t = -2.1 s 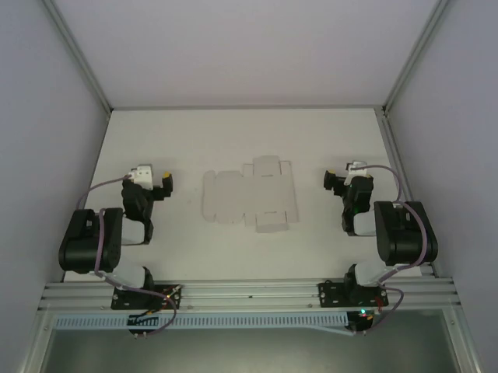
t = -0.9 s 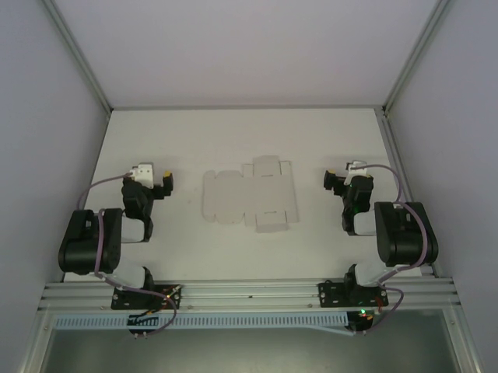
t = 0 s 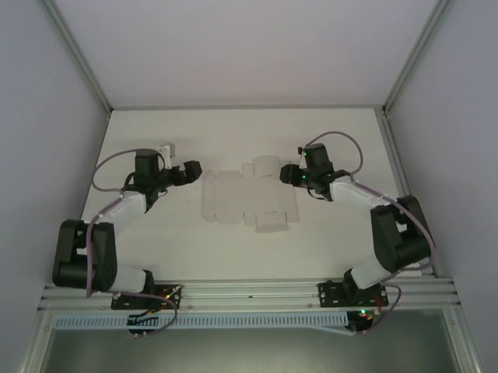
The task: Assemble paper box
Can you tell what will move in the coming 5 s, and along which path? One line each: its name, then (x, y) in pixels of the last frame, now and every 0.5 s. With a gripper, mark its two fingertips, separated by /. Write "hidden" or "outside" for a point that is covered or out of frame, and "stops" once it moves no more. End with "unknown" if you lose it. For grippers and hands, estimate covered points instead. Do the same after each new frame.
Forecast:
white paper box: (251, 195) (251, 194) (250, 185) (250, 175) (255, 159) (254, 155) (253, 165) (253, 193) (253, 207) stops
robot's left gripper: (178, 170)/(199, 165) (197, 187)/(216, 182) (214, 188)/(225, 184) (223, 177)/(223, 177) (222, 158)/(222, 158) (217, 156)/(217, 156) (209, 154)/(219, 160) (178, 165)/(201, 161) (178, 169)/(202, 165) (191, 170)/(214, 168) (206, 174)/(231, 174)
robot's right gripper: (283, 171)/(294, 172) (281, 184)/(289, 186) (281, 182)/(288, 185) (281, 179)/(294, 183) (304, 169)/(318, 174) (303, 166)/(305, 165) (300, 168)/(300, 168) (292, 191)/(293, 190) (271, 177)/(271, 177) (263, 175)/(263, 175) (264, 177)/(264, 177)

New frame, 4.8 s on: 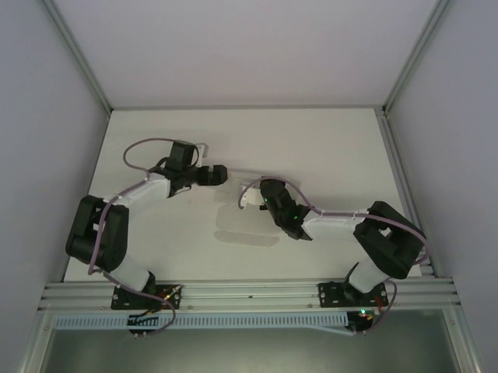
white paper box: (253, 205) (251, 206) (249, 203) (246, 201) (250, 203) (253, 206) (254, 207) (254, 206) (256, 206) (260, 210) (260, 213)
robot's left gripper: (202, 173)/(225, 172) (208, 170)/(233, 169) (182, 176)/(207, 172) (182, 192)/(206, 187) (201, 186)/(223, 186) (205, 187)/(230, 189) (180, 174)/(205, 170) (168, 168)/(192, 162) (197, 174)/(217, 177) (205, 188)/(225, 195) (218, 191)/(234, 202)
robot's right gripper: (262, 177)/(262, 176) (266, 177)/(266, 177) (268, 175)/(268, 175) (269, 174)/(269, 173) (269, 177)/(269, 177) (269, 179)/(269, 179) (268, 177)/(268, 177) (264, 179)/(264, 178) (265, 178)/(265, 178) (266, 180)/(266, 180) (265, 187)/(265, 187)

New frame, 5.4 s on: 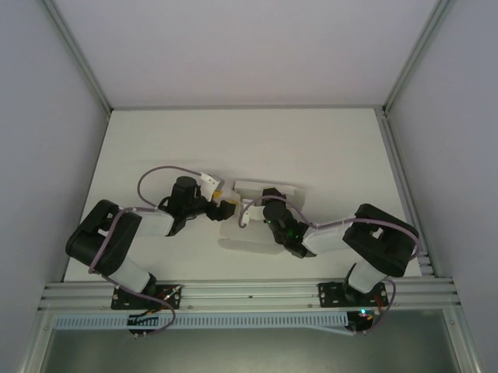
white paper box: (259, 214) (258, 212) (256, 210) (255, 207) (248, 202) (241, 198) (239, 197) (239, 195) (241, 192) (239, 188) (238, 186)
robot's left gripper: (223, 193)/(237, 203) (228, 189)/(240, 197) (232, 186)/(241, 190) (235, 183)/(235, 183) (229, 181)/(229, 181) (222, 173)/(222, 173) (218, 171)/(218, 171) (219, 173)/(219, 173) (222, 172)/(222, 172) (215, 167)/(215, 167) (215, 168)/(215, 168)
robot's right gripper: (266, 187)/(266, 187) (267, 188)/(267, 188) (266, 189)/(266, 189) (261, 189)/(261, 189) (262, 195)/(267, 184) (268, 167)/(299, 149) (274, 165)/(304, 154) (261, 167)/(288, 156) (261, 162)/(286, 157) (286, 175)/(314, 174) (285, 182)/(313, 182)

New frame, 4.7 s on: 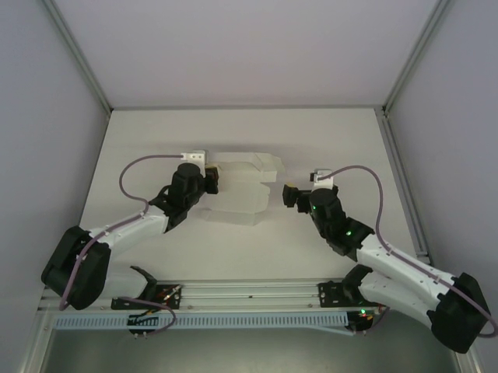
white paper box: (237, 186) (238, 186) (238, 188) (236, 187) (235, 188) (234, 191) (234, 195) (232, 197) (225, 199) (226, 197) (228, 196)
robot's left gripper: (214, 167)/(214, 167) (216, 168)/(216, 168) (217, 168)/(217, 168) (213, 169)/(213, 169) (211, 169)/(211, 169) (212, 171)/(212, 171) (215, 174)/(215, 174) (216, 175)/(216, 175) (214, 177)/(214, 177) (210, 177)/(210, 177) (210, 179)/(210, 179)
robot's right gripper: (290, 182)/(318, 182) (282, 179)/(310, 179) (268, 169)/(296, 164) (258, 168)/(285, 162) (273, 174)/(302, 167) (293, 172)/(321, 173) (294, 162)/(321, 163) (269, 168)/(294, 164) (261, 175)/(287, 170) (263, 162)/(291, 164) (272, 166)/(301, 168)

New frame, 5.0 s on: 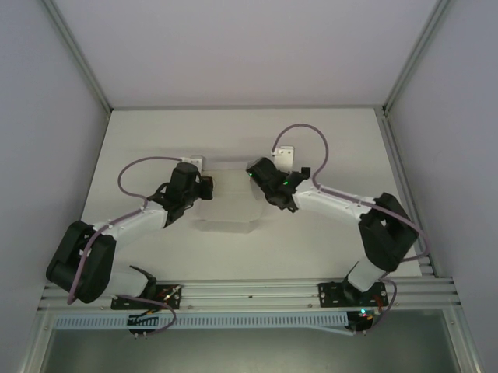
white paper box: (228, 196) (228, 196) (229, 195) (225, 196) (226, 195) (229, 195) (233, 191) (237, 187) (240, 186) (242, 187) (234, 188)
robot's left gripper: (210, 179)/(210, 179) (211, 178)/(211, 178) (212, 178)/(212, 178) (209, 177)/(209, 177) (209, 177)/(209, 177) (212, 178)/(212, 178) (214, 176)/(214, 176) (213, 168)/(213, 168) (215, 168)/(215, 168) (221, 173)/(221, 173) (217, 171)/(217, 171)
robot's right gripper: (272, 166)/(300, 168) (274, 172)/(301, 167) (255, 178)/(272, 167) (244, 181)/(258, 171) (244, 183)/(258, 174) (240, 184)/(252, 174) (246, 172)/(255, 166) (259, 156)/(262, 156) (266, 159)/(268, 159) (263, 164)/(276, 163) (251, 161)/(279, 157)

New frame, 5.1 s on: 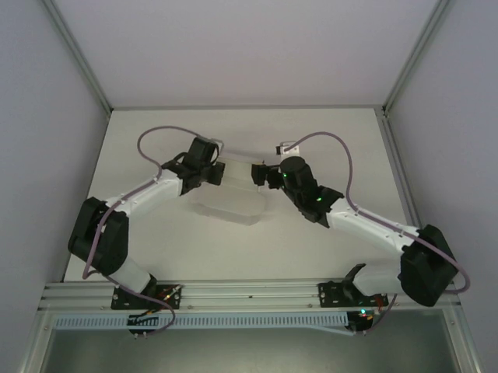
white paper box: (232, 188) (226, 203) (230, 208) (237, 208) (237, 208) (237, 204) (236, 200) (238, 193) (240, 185) stops
robot's left gripper: (217, 168)/(217, 168) (236, 175)/(236, 175) (242, 188)/(242, 188) (250, 172)/(248, 196) (218, 128)/(242, 149) (150, 170)/(178, 162) (150, 173)/(177, 164) (152, 172)/(179, 164) (176, 168)/(201, 171) (198, 156)/(215, 170) (209, 162)/(218, 172)
robot's right gripper: (257, 162)/(285, 158) (304, 178)/(332, 185) (311, 186)/(338, 194) (311, 191)/(339, 198) (284, 190)/(309, 188) (236, 187)/(253, 177) (242, 187)/(247, 184) (257, 188)/(259, 188) (254, 184)/(273, 184) (258, 170)/(280, 159) (259, 166)/(269, 158)

